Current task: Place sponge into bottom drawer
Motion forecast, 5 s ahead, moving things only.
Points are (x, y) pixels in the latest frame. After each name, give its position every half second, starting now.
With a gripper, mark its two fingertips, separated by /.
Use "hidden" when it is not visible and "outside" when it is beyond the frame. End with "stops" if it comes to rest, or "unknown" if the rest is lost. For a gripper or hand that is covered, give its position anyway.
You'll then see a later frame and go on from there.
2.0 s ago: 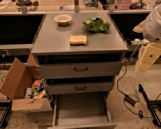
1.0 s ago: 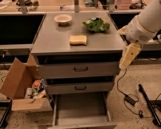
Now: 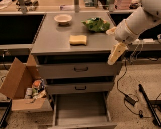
robot gripper: (110, 63)/(106, 33) (104, 58)/(101, 30) (99, 53)/(98, 28) (98, 52)/(97, 28) (94, 49)/(95, 28) (91, 47)/(93, 29) (88, 47)/(91, 29) (85, 46)/(88, 30) (82, 45)/(84, 33) (80, 44)/(81, 35) (81, 44)/(81, 34)

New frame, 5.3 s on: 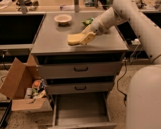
yellow sponge: (77, 39) (76, 42) (75, 44) (72, 60) (70, 67) (70, 73) (72, 82) (74, 89) (76, 96) (77, 101) (75, 104)
robot gripper: (81, 43)/(81, 34) (80, 46)/(80, 36) (79, 48)/(78, 38) (78, 64)/(74, 54) (77, 70)/(73, 60) (77, 76)/(73, 65) (77, 85)/(74, 75) (78, 93)/(76, 83) (80, 100)/(78, 89) (81, 105)/(79, 95) (79, 108)/(77, 98)

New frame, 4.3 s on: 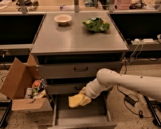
yellow sponge: (77, 100) (76, 103) (74, 106) (72, 110) (71, 112) (70, 112) (70, 112) (70, 112) (70, 111) stops
robot gripper: (81, 104)/(80, 94) (80, 107)/(78, 97) (78, 110)/(76, 100) (75, 114)/(74, 104) (74, 115)/(73, 106) (73, 116)/(72, 106) (73, 116)/(72, 106) (73, 116)/(72, 106) (73, 115)/(73, 106) stops

